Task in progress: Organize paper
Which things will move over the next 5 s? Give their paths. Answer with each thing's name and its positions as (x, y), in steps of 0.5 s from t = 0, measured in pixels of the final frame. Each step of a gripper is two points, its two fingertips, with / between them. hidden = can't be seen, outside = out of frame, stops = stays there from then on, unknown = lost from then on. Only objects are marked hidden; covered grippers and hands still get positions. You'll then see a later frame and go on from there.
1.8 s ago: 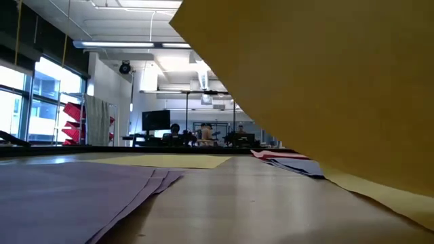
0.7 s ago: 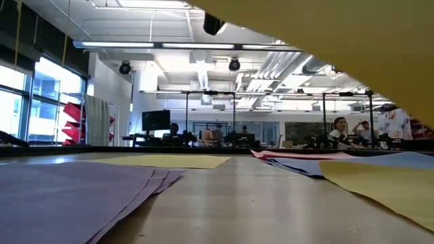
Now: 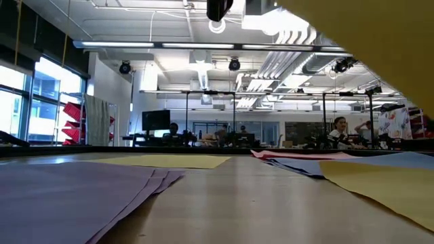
yellow paper sheet: (387, 30) (346, 85) (146, 174) (85, 170) (85, 170) (85, 170) (85, 170) (85, 143) (134, 75) (296, 121) (402, 168)
yellow paper sheet: (166, 161) (166, 161) hidden (166, 161) (166, 161) (166, 161) (166, 161) (181, 162) (187, 163) stops
yellow paper sheet: (400, 188) (400, 188) (400, 188) (400, 188) (400, 188) (400, 188) (400, 188) (400, 188) (400, 188) (400, 189) (393, 193)
stack of purple paper: (68, 197) (68, 197) (68, 197) (68, 197) (68, 197) (68, 197) (68, 197) (76, 198) (80, 200) stops
robot's right gripper: outside outside outside outside outside (172, 80)/(183, 95) (162, 171)/(174, 169) (179, 169)/(179, 169) (219, 57)/(219, 57) outside outside

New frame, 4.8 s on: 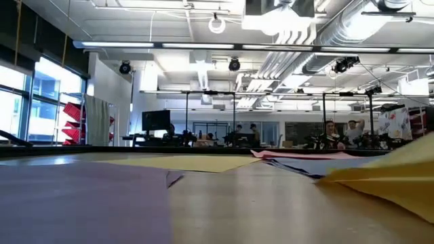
yellow paper sheet: (403, 169) (401, 167) (398, 164) (390, 169) (369, 188) (341, 196) (336, 198) (338, 191) (342, 182) stops
yellow paper sheet: (400, 190) (382, 197) (364, 204) (346, 207) (323, 200) (317, 194) (315, 193) (317, 193) (320, 193) (323, 192) (327, 190)
robot's left gripper: outside outside outside outside outside outside (185, 55)/(185, 55) (199, 171)/(199, 171) (226, 200)/(226, 200) (225, 202)/(225, 202) (230, 200)/(230, 200)

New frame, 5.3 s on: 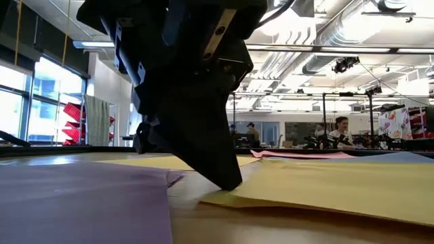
yellow paper sheet: (342, 186) (340, 185) (338, 185) (340, 186) (361, 193) (387, 192) (396, 187) (400, 189) (407, 190) (393, 191) (390, 190)
yellow paper sheet: (329, 190) (328, 189) (326, 188) (330, 189) (353, 197) (380, 198) (387, 195) (391, 197) (399, 197) (384, 199) (381, 197)
robot's left gripper: (232, 199)/(232, 199) (236, 196)/(236, 196) (227, 181)/(227, 181) (221, 135)/(221, 135) (186, 39)/(186, 39) (183, 24)/(183, 24) (168, 32)/(168, 32) (170, 30)/(170, 30) (200, 82)/(209, 71) (191, 101)/(199, 88) (190, 100)/(197, 87)

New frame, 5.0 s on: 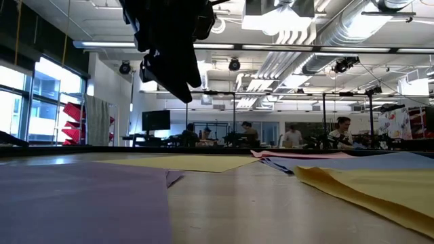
yellow paper sheet: (390, 190) (403, 186) stops
yellow paper sheet: (186, 163) (186, 163) (186, 163) (184, 161) (149, 136) (163, 64) (170, 71) (189, 61) (233, 68) (317, 104) (400, 139)
yellow paper sheet: (381, 197) (395, 193) stops
robot's left gripper: (190, 100)/(197, 87) (192, 98)/(197, 84) (220, 142)/(229, 137) (206, 188)/(212, 195) (187, 118)/(187, 118) outside outside outside outside outside outside
robot's right gripper: outside outside outside outside outside outside outside (190, 11)/(192, 16) outside outside outside

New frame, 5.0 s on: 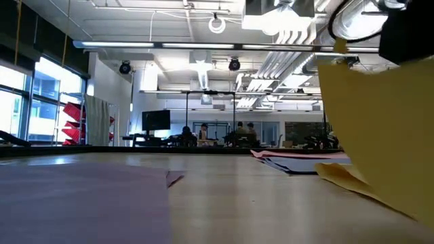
yellow paper sheet: (400, 139) (398, 153) (401, 150) (410, 139) (393, 156) (395, 155) (402, 158) (410, 161) (410, 179) (408, 180) (405, 180)
robot's left gripper: outside outside outside outside outside (73, 5)/outside outside outside outside outside outside

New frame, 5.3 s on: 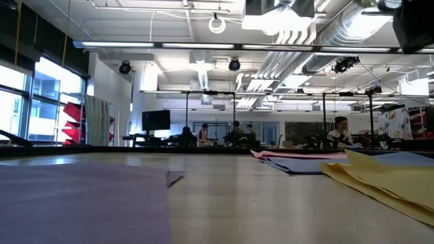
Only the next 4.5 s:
stack of purple paper: (80, 201) (80, 201) (80, 201) (79, 200) (72, 194) (70, 191) (70, 190) (71, 190) (64, 189) (67, 177)
robot's right gripper: outside (278, 38)/(278, 39) (162, 150)/(162, 150) (160, 173)/(160, 173) (164, 175)/(164, 175) (164, 184)/(164, 184) (170, 172)/(170, 172) (135, 90)/(135, 90) (130, 186)/(130, 186) (149, 159)/(149, 159)

